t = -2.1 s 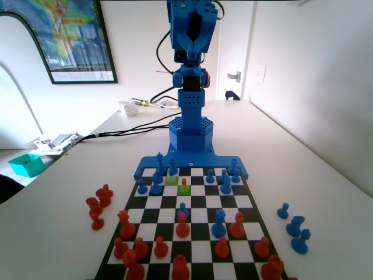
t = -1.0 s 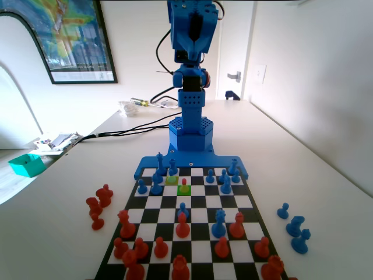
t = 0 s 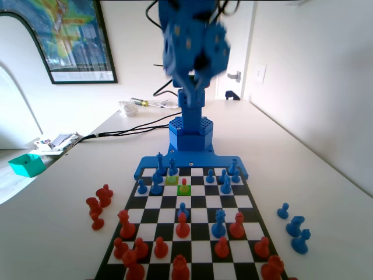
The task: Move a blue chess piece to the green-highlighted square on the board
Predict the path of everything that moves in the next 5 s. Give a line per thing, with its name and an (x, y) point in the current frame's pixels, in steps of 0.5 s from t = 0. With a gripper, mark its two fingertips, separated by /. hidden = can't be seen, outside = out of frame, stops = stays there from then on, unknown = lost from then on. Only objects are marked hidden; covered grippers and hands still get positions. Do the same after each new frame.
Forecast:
red pawn: (184, 186) (184, 186) (184, 186) (184, 186) (184, 186) (184, 186) (184, 186) (184, 186) (185, 186) (189, 185) (167, 181)
gripper: (189, 126)/(189, 126) (186, 173)/(188, 173) (192, 192)/(201, 190) (187, 195)/(197, 193) (183, 195)/(193, 193) (184, 198)/(193, 195) (183, 196)/(192, 193) (183, 197)/(191, 195) (183, 197)/(188, 196) (183, 199)/(185, 199) (170, 191)/(171, 190)

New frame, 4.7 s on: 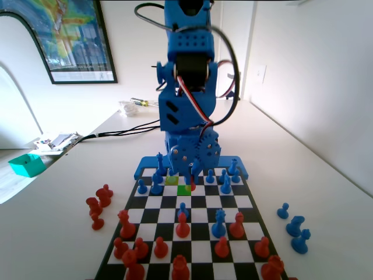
red pawn: (191, 184) (150, 179) (117, 176) (117, 182) (122, 184) (126, 185) stops
gripper: (188, 198)/(189, 198) (147, 185)/(149, 185) (117, 183)/(118, 184) (119, 192)/(120, 192) (124, 192)/(126, 193) (127, 189)/(135, 190) (125, 164)/(134, 164) (149, 168)/(158, 169) (166, 176)/(175, 177) (167, 182)/(176, 183) (169, 184)/(177, 186)

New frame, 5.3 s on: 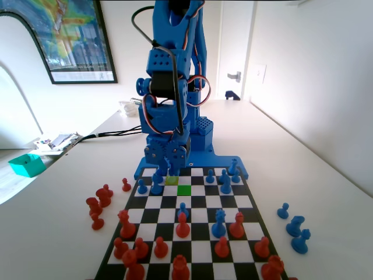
blue pawn: (171, 177) (170, 175) (176, 177) (183, 182) (183, 184) stops
gripper: (169, 185)/(177, 186) (170, 184)/(171, 185) (170, 186)/(171, 186) (182, 193)/(184, 193) (183, 191)/(184, 192) (181, 192)/(193, 193) (179, 172)/(188, 172) (184, 100)/(184, 100) (187, 86)/(187, 86) (186, 73)/(186, 73) (186, 70)/(186, 70)

